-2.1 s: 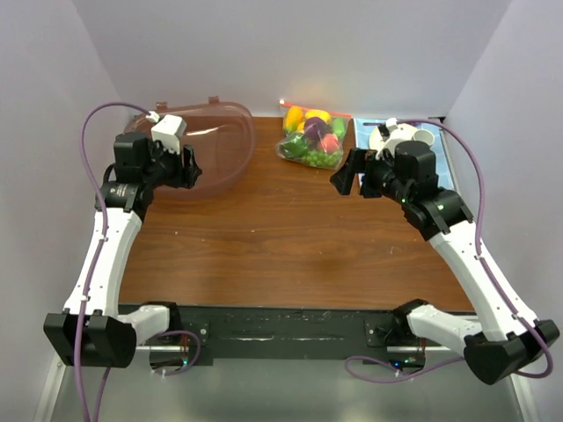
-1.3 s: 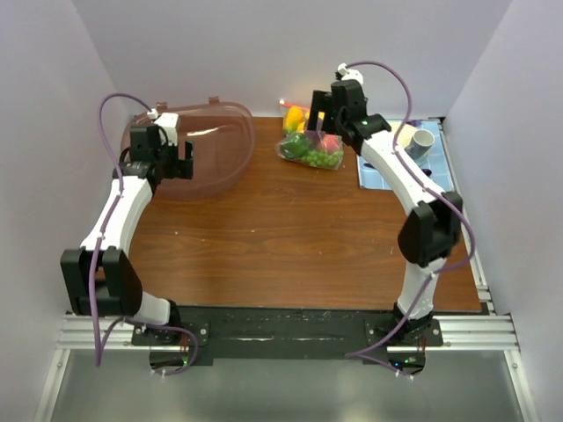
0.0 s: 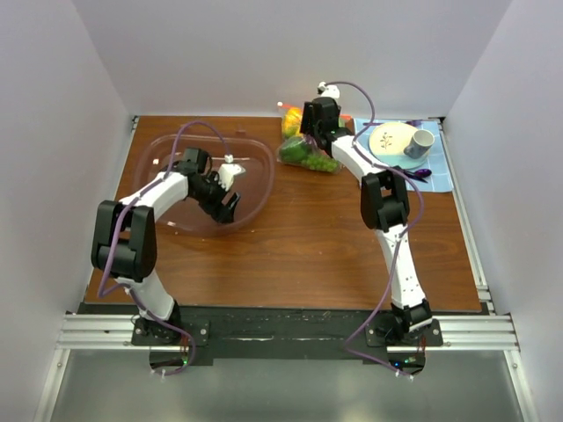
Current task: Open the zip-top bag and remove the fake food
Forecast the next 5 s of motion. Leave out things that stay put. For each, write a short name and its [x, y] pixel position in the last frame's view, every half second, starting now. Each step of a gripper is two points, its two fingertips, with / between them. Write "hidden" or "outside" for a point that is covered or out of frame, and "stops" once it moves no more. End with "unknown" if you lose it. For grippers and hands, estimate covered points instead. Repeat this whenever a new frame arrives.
clear pink plastic tub: [204, 184] [225, 211] [217, 228] stops
clear zip-top bag with orange zipper: [313, 139] [324, 180] [355, 230] [354, 231] [351, 229] [348, 228] [348, 228] [346, 230] [332, 235] [326, 245] [314, 253]
yellow toy bell pepper: [293, 122] [326, 157] [349, 200] [350, 203] [349, 203] [348, 203] [348, 203] [350, 204] [345, 214] [346, 226] [338, 235]
yellow toy lemon: hidden hidden hidden hidden hidden [346, 225] [346, 225] [344, 226] [331, 225] [328, 236] [316, 246]
orange-green toy mango: [299, 129] [309, 161] [334, 211] [334, 215] [332, 217] [330, 219] [330, 219] [331, 218] [322, 226] [316, 237] [306, 246]
robot's left gripper: [219, 208]/[233, 222] [236, 252]/[240, 267] [243, 234]/[246, 260] [209, 183]/[225, 210] [302, 192]/[304, 218] [308, 209]/[306, 230] [314, 218]/[314, 221] [321, 205]/[322, 206] [327, 215]/[327, 217] [316, 210]/[316, 212] [312, 221]/[311, 222]
robot's right gripper: [307, 124]/[323, 125] [335, 167]/[335, 167] [362, 208]/[362, 208] [366, 202]/[366, 202] [360, 217]/[360, 217] [360, 213]/[360, 213] [360, 213]/[360, 213] [354, 213]/[365, 214] [342, 187]/[369, 180] [330, 197]/[346, 176] [328, 226]/[340, 197]

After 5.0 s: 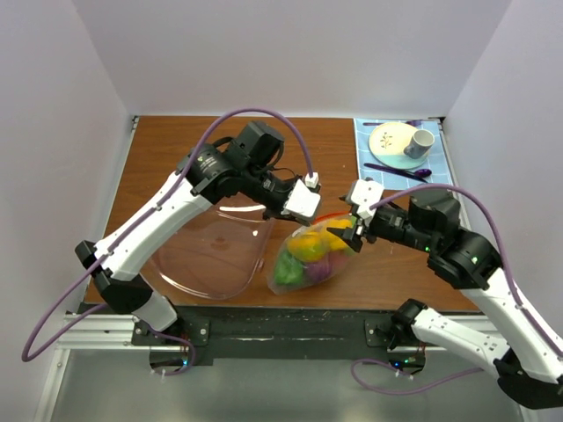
clear zip-top bag with orange zipper: [313, 253] [311, 262] [304, 263] [314, 262] [319, 258] [318, 259] [319, 259] [319, 260] [319, 261] [315, 255] [305, 236]
yellow toy bell pepper: [337, 236] [332, 253] [329, 255] [342, 254] [343, 253] [338, 260] [338, 256] [339, 256] [339, 256] [337, 250] [330, 232]
yellow toy lemon: [315, 247] [306, 255] [302, 254] [315, 253] [319, 249] [313, 251] [312, 251] [312, 251] [313, 252] [311, 245] [302, 227]
orange-green toy mango: [305, 247] [299, 254] [295, 252] [308, 252] [311, 248] [306, 249] [306, 248] [306, 249] [306, 250] [304, 244] [296, 226]
robot's left gripper: [312, 221]/[311, 223] [307, 225]/[306, 227] [316, 209]/[302, 240] [317, 212]/[307, 248] [314, 239]/[314, 240] [314, 233]/[314, 233] [313, 233]/[313, 233] [313, 233]/[313, 233] [315, 227]/[311, 242] [315, 230]/[315, 230] [307, 199]/[307, 199]
robot's right gripper: [328, 227]/[339, 198] [317, 231]/[321, 205] [316, 236]/[316, 236] [326, 237]/[326, 236] [329, 231]/[329, 231] [324, 237]/[327, 225] [314, 233]/[316, 223] [315, 225]/[316, 222] [317, 225]/[317, 224] [316, 223]/[317, 222] [324, 211]/[324, 210]

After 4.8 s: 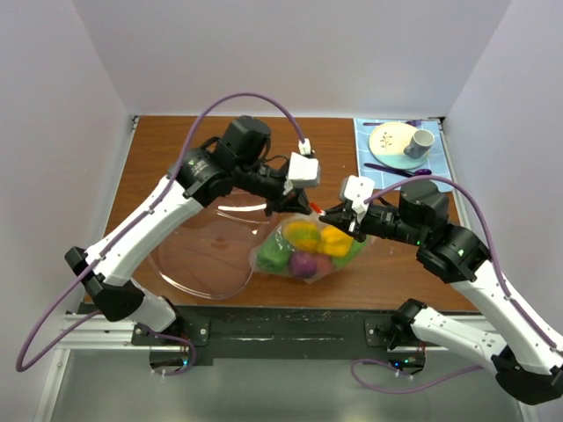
clear zip-top bag with orange zipper: [310, 246] [295, 214] [306, 214] [337, 222] [341, 226] [334, 235] [328, 237] [324, 233] stops
yellow toy bell pepper: [334, 241] [319, 214] [328, 209] [359, 219] [363, 225] [352, 238] [344, 241] [339, 239] stops
yellow toy lemon: [308, 236] [290, 209] [299, 207] [332, 213] [338, 221] hidden [327, 223] [323, 220] stops
orange-green toy mango: [301, 235] [285, 207] [293, 207] [326, 213] [332, 226] [321, 244] [314, 246] [311, 240] stops
robot's left gripper: [311, 210]/[311, 210] [290, 186]/[290, 186] [294, 181]/[294, 181] [346, 184]/[346, 184] [354, 199]/[354, 199] [326, 261]/[326, 261] [320, 242]/[320, 242] [316, 235]/[316, 235] [316, 228]/[316, 228] [316, 227]/[316, 227] [318, 222]/[317, 229]
robot's right gripper: [321, 214]/[321, 213] [351, 199]/[352, 198] [375, 196]/[376, 196] [408, 198]/[443, 199] [417, 198]/[442, 201] [377, 208]/[402, 207] [373, 219]/[398, 215] [373, 223]/[398, 218] [369, 228]/[393, 221] [365, 230]/[389, 223] [355, 228]/[378, 220]

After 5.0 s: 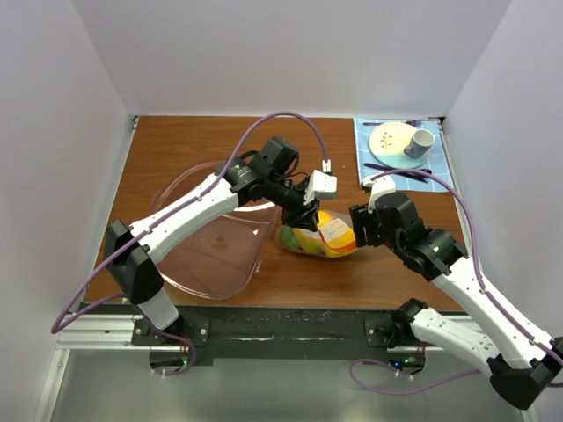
clear zip-top bag with orange zipper: [321, 234] [334, 257] [334, 257] [334, 257] [359, 245] [362, 228] [388, 236] [396, 239] [363, 243] [342, 234] [337, 230]
yellow toy bell pepper: [338, 240] [344, 263] [344, 263] [344, 263] [372, 244] [370, 227] hidden hidden [334, 234] [320, 230] [311, 229]
yellow toy lemon: [321, 221] [325, 236] [325, 236] [325, 236] [348, 241] [358, 217] [376, 232] [381, 225] [355, 235] [339, 233] [333, 232]
orange-green toy mango: [309, 240] [311, 258] [311, 258] [311, 258] [341, 249] [348, 233] [387, 251] [387, 250] [357, 254] [334, 252] [329, 251]
robot's left gripper: [318, 222]/[318, 228] [324, 219]/[324, 221] [322, 220]/[322, 222] [324, 211]/[324, 214] [318, 221]/[318, 223] [323, 205]/[323, 206] [287, 181]/[288, 183] [283, 183]/[284, 185] [277, 185]/[279, 189] [306, 210]/[308, 216] [306, 219]/[307, 222]
robot's right gripper: [355, 228]/[377, 221] [375, 220]/[411, 221] [360, 268]/[392, 279] [352, 274]/[373, 287] [368, 244]/[368, 244] [381, 192]/[381, 192] [391, 217]/[391, 217] [408, 212]/[408, 212] [333, 228]/[337, 227] [325, 203]/[356, 203] [349, 212]/[377, 216]

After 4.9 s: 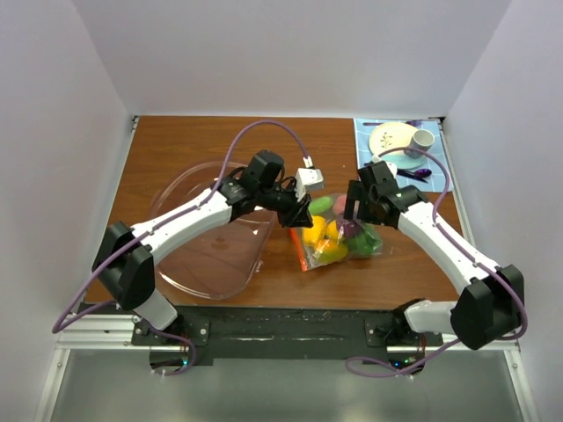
clear pink plastic tub: [215, 229] [215, 229] [212, 229] [206, 229] [201, 229] [189, 230] stops
yellow toy bell pepper: [314, 229] [303, 226] [287, 234] [281, 237] [279, 237] [262, 247] [272, 221] hidden hidden hidden hidden
yellow toy lemon: [335, 231] [326, 233] [313, 233] stops
robot's left gripper: [311, 221]/[312, 224] [294, 230]/[295, 231] [294, 241]/[294, 244] [282, 219]/[289, 234] [279, 218]/[288, 238] [263, 236]/[272, 261] [279, 220]/[286, 239] [231, 180]/[243, 201] [221, 201]/[236, 228] [269, 230]/[275, 257] [284, 227]/[292, 252]
robot's right gripper: [350, 215]/[380, 220] [355, 214]/[376, 219] [358, 234]/[381, 238] [358, 231]/[389, 237] [358, 231]/[389, 237] [361, 231]/[392, 237] [362, 230]/[393, 236] [364, 231]/[394, 238] [366, 219]/[396, 229] [368, 225]/[396, 237] [372, 235]/[389, 244]

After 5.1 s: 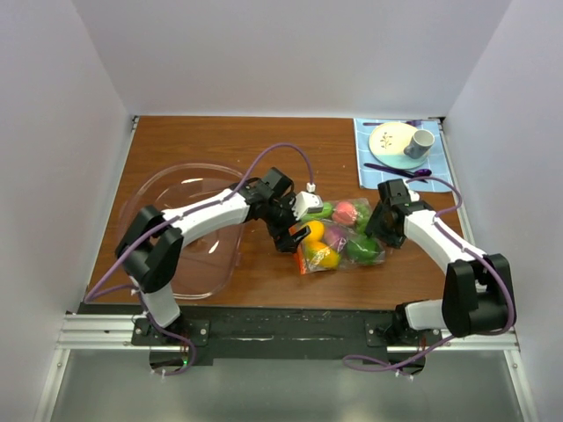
clear zip-top bag with orange zipper: [339, 235] [343, 233] [341, 234] [340, 238] [341, 239] [334, 231] [334, 235] [333, 243] [335, 251] stops
yellow toy lemon: [312, 231] [312, 230] [315, 231] [311, 229] [257, 196] [208, 226] [200, 245] [196, 243] [194, 243] stops
orange-green toy mango: [322, 255] [326, 253] [336, 255] [334, 258] [327, 253] [315, 248] [311, 254] [300, 262] [303, 267] [309, 268] [282, 238]
robot's left gripper: [287, 227]/[295, 251] [297, 225]/[308, 247] [308, 232]/[318, 253] [308, 231]/[315, 252] [254, 192]/[266, 214] [189, 215]/[209, 236] [266, 215]/[274, 245] [272, 243]/[277, 269] [292, 251]/[294, 277] [303, 256]/[304, 281] [293, 246]/[293, 267]
robot's right gripper: [370, 235]/[387, 243] [366, 235]/[381, 242] [367, 235]/[372, 238] [373, 240]/[373, 240] [379, 237]/[379, 237] [364, 213]/[364, 213] [360, 218]/[360, 218] [360, 226]/[360, 226] [362, 249]/[362, 249] [360, 256]/[360, 256] [360, 256]/[360, 256]

